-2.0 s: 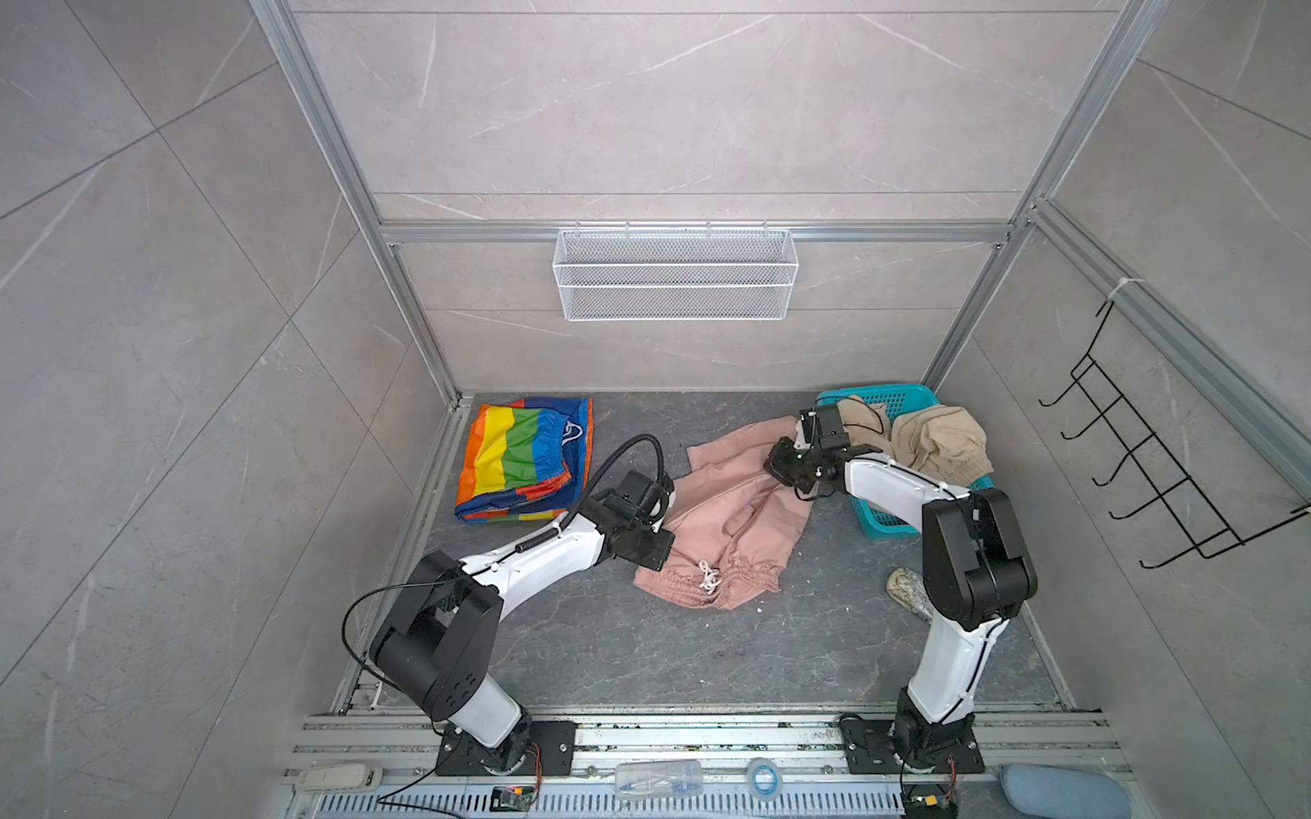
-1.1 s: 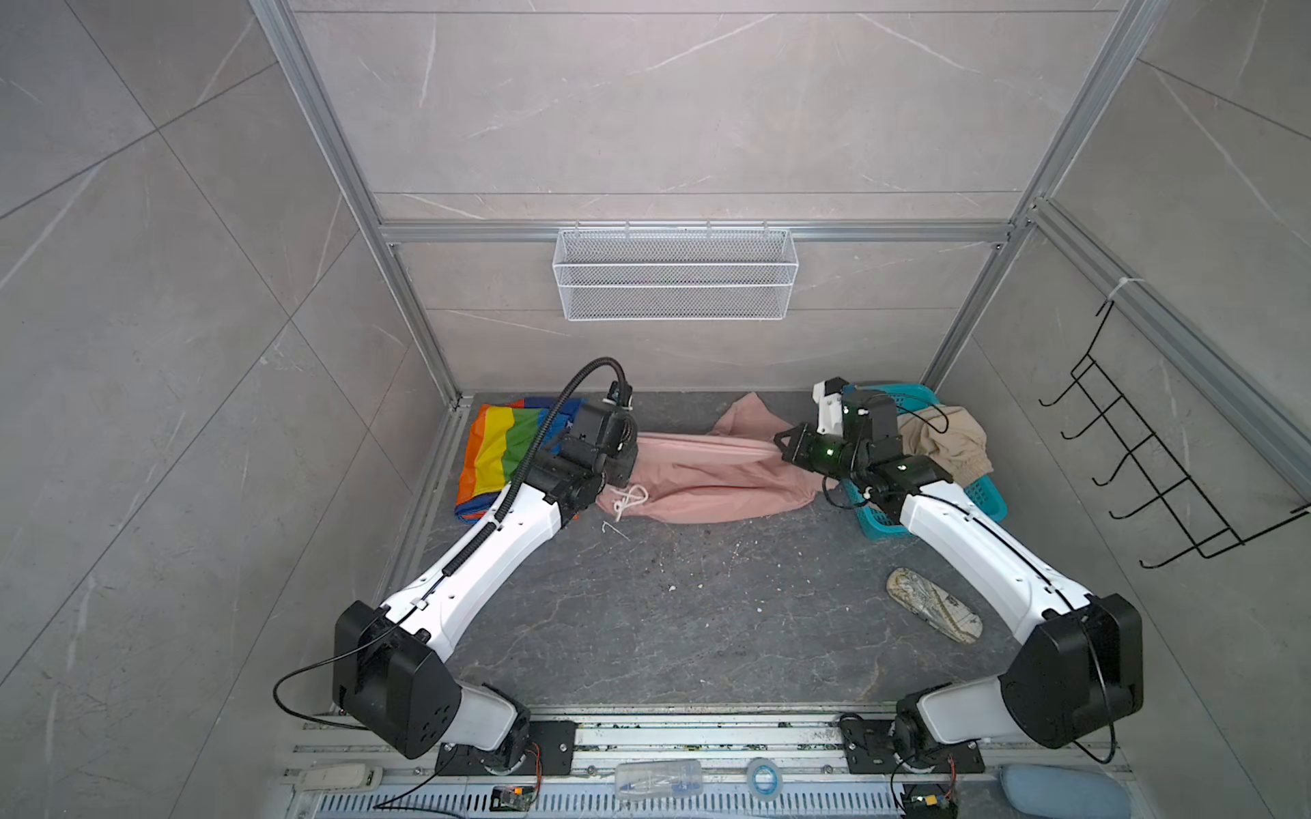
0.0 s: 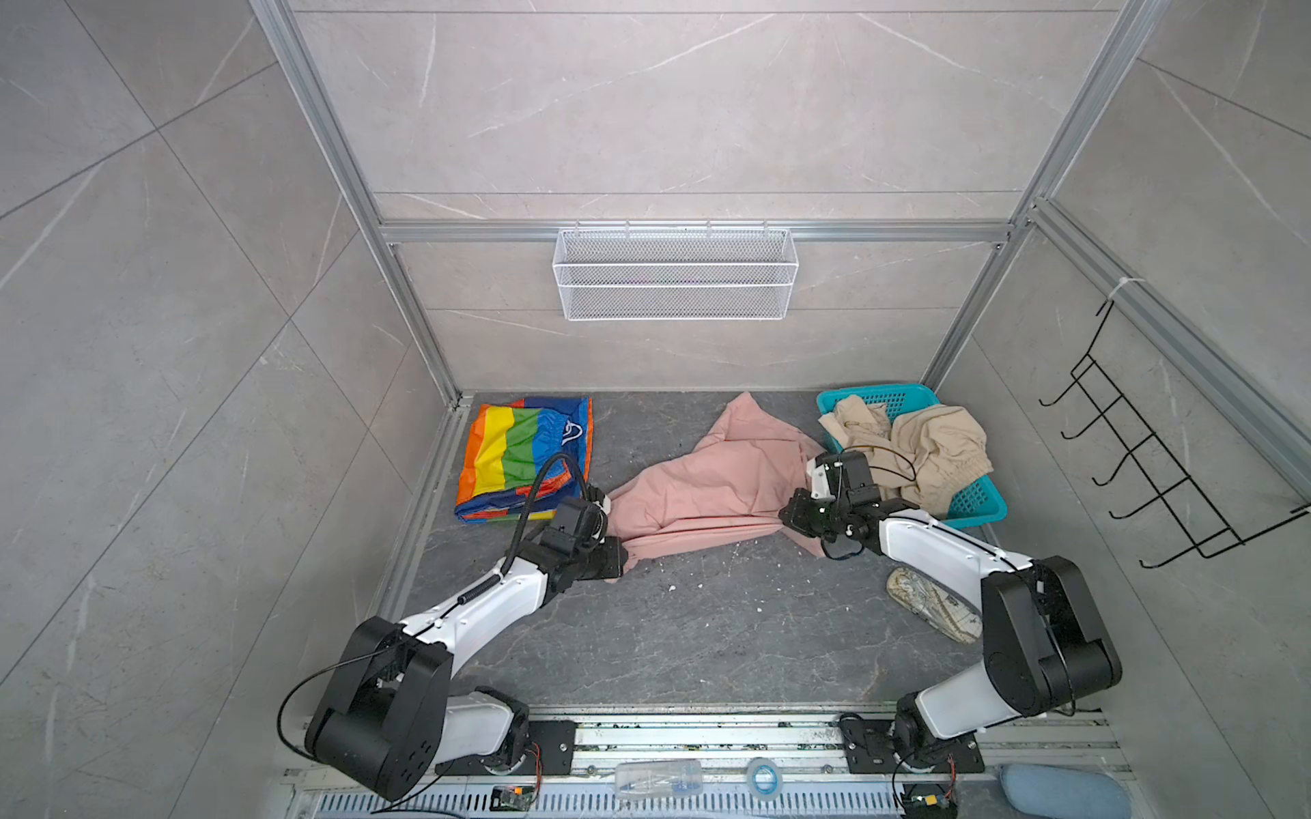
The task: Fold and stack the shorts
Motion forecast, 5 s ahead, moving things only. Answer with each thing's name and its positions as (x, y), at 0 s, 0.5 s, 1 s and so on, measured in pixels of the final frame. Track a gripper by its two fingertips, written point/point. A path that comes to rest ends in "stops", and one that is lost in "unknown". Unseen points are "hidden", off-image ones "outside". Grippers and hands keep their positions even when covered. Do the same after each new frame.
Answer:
robot's left gripper: (612, 556)/(624, 555) (603, 576)/(627, 572) (611, 584)/(643, 585) (613, 572)/(646, 582) (615, 571)/(659, 549) (630, 592)/(643, 553) (630, 567)/(631, 565) (618, 511)/(619, 509) (615, 516)/(616, 515) (600, 505)/(601, 503) (601, 504)/(602, 502)
robot's right gripper: (781, 514)/(783, 515) (788, 514)/(789, 515) (790, 514)/(791, 515) (789, 513)/(790, 514) (788, 514)/(789, 515) (789, 522)/(791, 523) (791, 522)/(792, 523) (785, 524)/(796, 532) (779, 552)/(800, 578) (780, 539)/(793, 575) (789, 551)/(799, 582)

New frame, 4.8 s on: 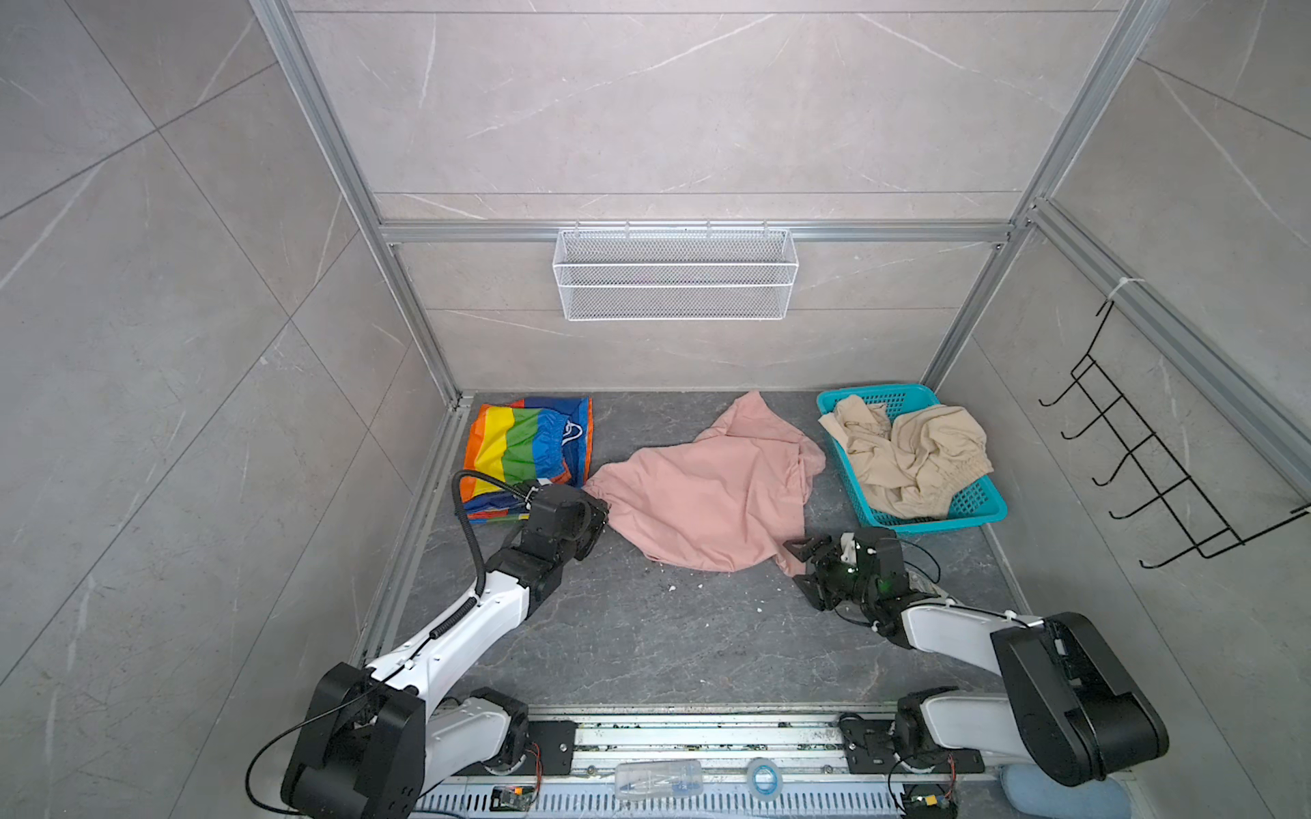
pink shorts: (719, 491) (719, 491) (719, 491) (717, 489) (690, 440) (721, 380) (709, 404) (695, 453) (705, 453) (720, 434) (804, 374)
robot's left gripper: (602, 505)/(603, 503) (599, 503)/(600, 502) (601, 503)/(602, 501) (594, 496)/(595, 494) (576, 379)/(577, 377) (581, 343)/(582, 341) (506, 276)/(507, 274) (571, 407)/(571, 405) (585, 380)/(586, 378) (603, 394)/(604, 393) (576, 314)/(577, 313)
robot's right gripper: (785, 544)/(794, 577) (798, 566)/(809, 592) (797, 563)/(803, 576) (807, 527)/(808, 528) (837, 370)/(838, 372) (915, 300)/(916, 302) (1058, 158)/(1059, 160) (838, 338)/(839, 340) (873, 306)/(875, 307) (882, 319)/(883, 321) (1091, 163)/(1092, 164)

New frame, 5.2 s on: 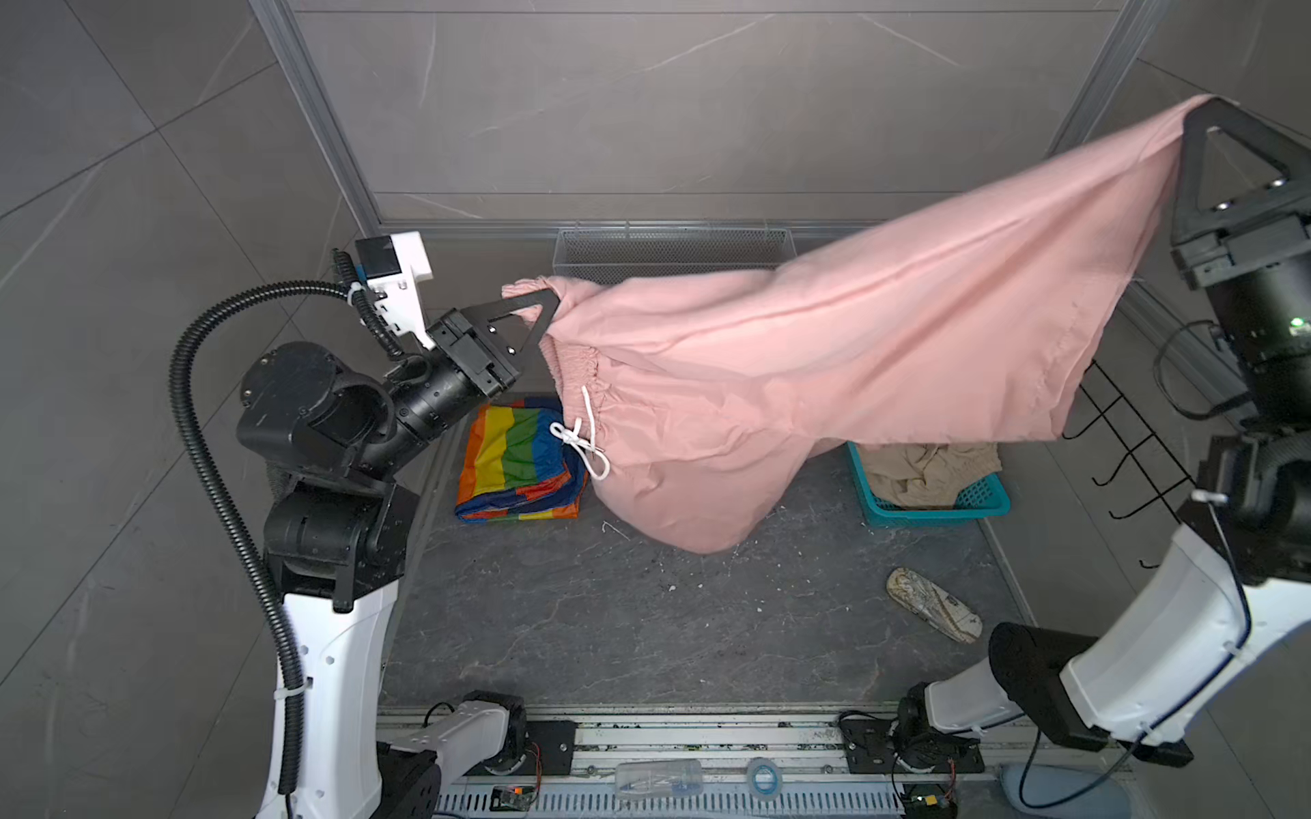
pink shorts: (844, 346) (717, 512) (723, 509) (721, 518) (729, 523) (737, 527) (736, 531) (735, 534) (728, 536) (721, 535) (719, 521)
robot's left gripper: (557, 295)/(557, 293) (587, 398)/(588, 396) (611, 457)/(612, 455) (602, 449)/(603, 447) (606, 503)/(607, 501) (605, 472)/(606, 470) (602, 553)/(603, 551) (603, 536)/(604, 535) (589, 528)/(590, 527) stops
robot's right gripper: (1171, 111)/(1171, 112) (847, 295)/(848, 296) (815, 346)/(816, 347) (830, 456)/(832, 457) (817, 576)/(819, 577) (860, 486)/(862, 486) (846, 583)/(848, 584) (847, 549)/(849, 550) (850, 586)/(852, 587) (841, 600)/(843, 601) (837, 563)/(839, 564)

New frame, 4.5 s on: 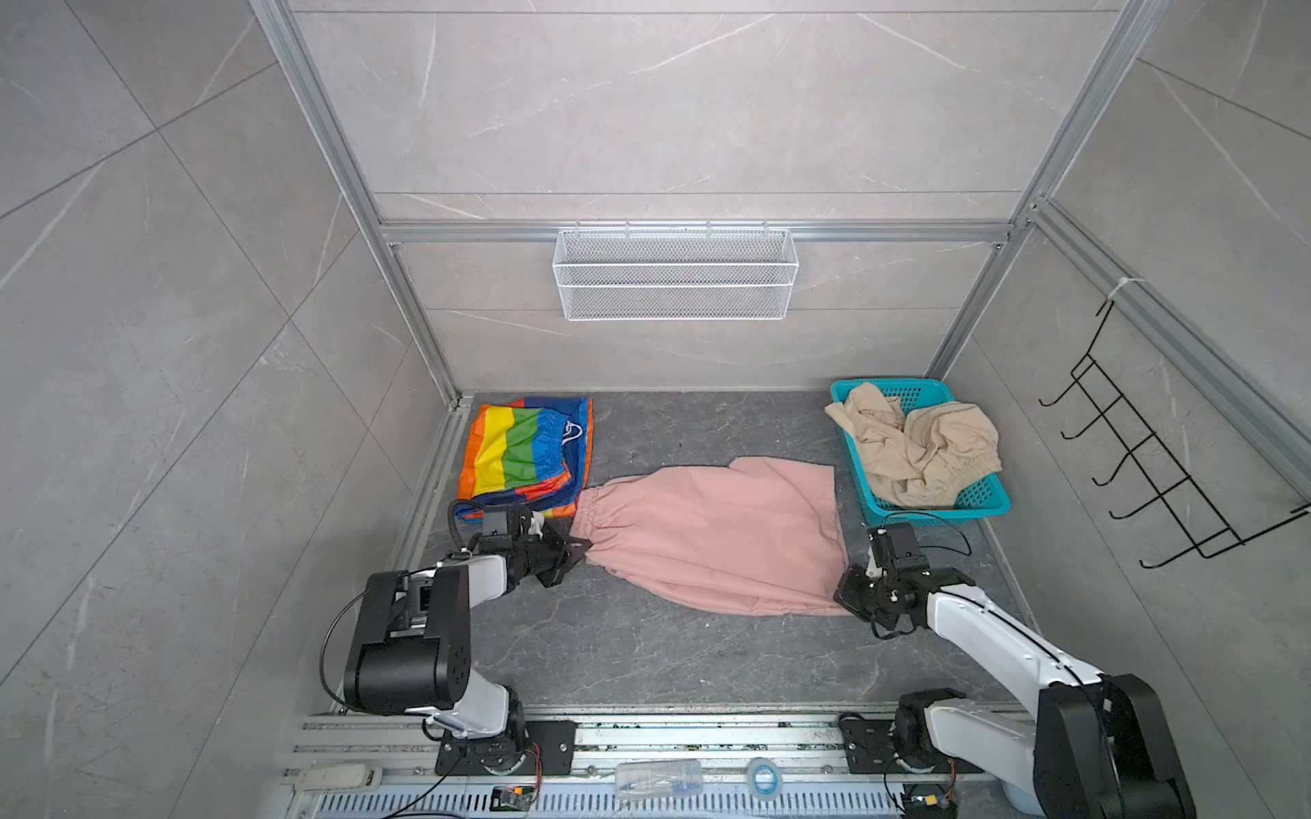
robot's left gripper: (589, 547)/(590, 545) (589, 535)/(589, 533) (589, 540)/(590, 536) (590, 558)/(594, 547) (568, 560)/(587, 521) (613, 535)/(639, 501) (625, 558)/(650, 523) (594, 580)/(622, 545) stops
robot's right gripper: (841, 599)/(843, 600) (838, 555)/(840, 556) (854, 565)/(856, 566) (851, 570)/(853, 571) (845, 553)/(866, 565) (781, 520)/(823, 538) (766, 527)/(806, 546) (766, 518)/(804, 538) (746, 493)/(778, 518) (734, 469)/(768, 488) (707, 467)/(738, 484)

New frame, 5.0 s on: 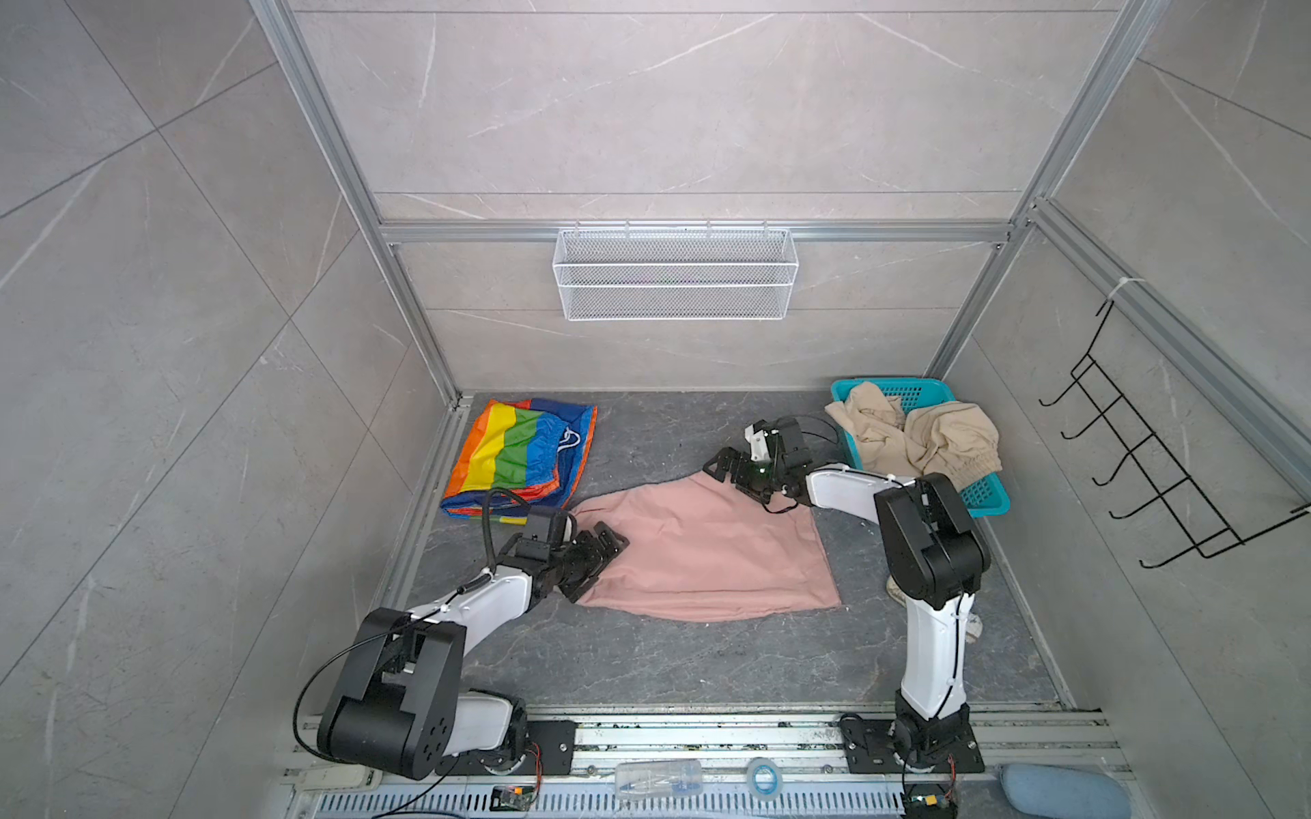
robot's left gripper: (597, 577)/(627, 543) (609, 575)/(641, 544) (556, 526)/(602, 506) (536, 570)/(577, 545) (555, 570)/(581, 556) (581, 561)/(583, 560) (596, 539)/(597, 539) (596, 522)/(598, 522) (570, 554)/(609, 547) (578, 558)/(610, 543) (579, 563)/(609, 552)
robot's right gripper: (705, 467)/(736, 484) (753, 451)/(783, 473) (734, 459)/(771, 471) (744, 527)/(784, 539) (749, 535)/(788, 548) (750, 533)/(790, 545) (757, 536)/(799, 549) (712, 501)/(747, 522) (707, 508)/(743, 528) (713, 527)/(750, 545) (714, 530)/(751, 548)

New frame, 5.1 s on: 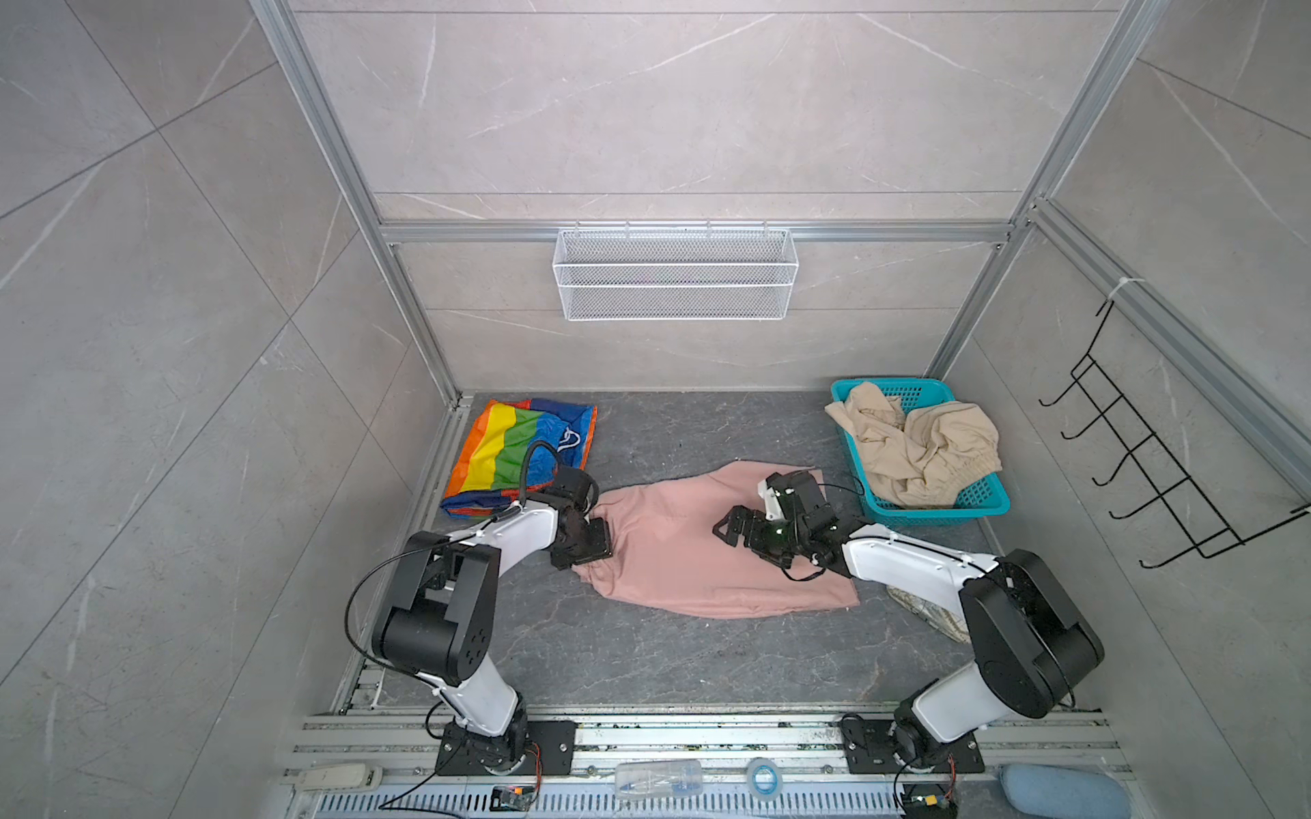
pink shorts: (719, 545) (740, 543) (737, 544) (735, 545) (729, 547) (707, 534) (700, 526) (699, 524) (680, 521) (663, 516) (670, 514)
robot's left gripper: (584, 561)/(613, 553) (618, 554)/(626, 553) (620, 560)/(627, 559) (609, 538)/(616, 537) (604, 531)/(611, 531) (584, 527)/(591, 526) (589, 510)/(595, 509) (587, 510)/(594, 509) (563, 496)/(569, 496) (549, 483)/(556, 484) (596, 467)/(603, 469)
robot's right gripper: (714, 530)/(751, 547) (714, 532)/(752, 549) (714, 532)/(752, 549) (711, 523)/(747, 542) (674, 470)/(705, 493) (669, 450)/(700, 472) (670, 502)/(704, 522) (661, 563)/(698, 582) (697, 520)/(734, 540) (731, 542)/(776, 555) (719, 532)/(761, 545)

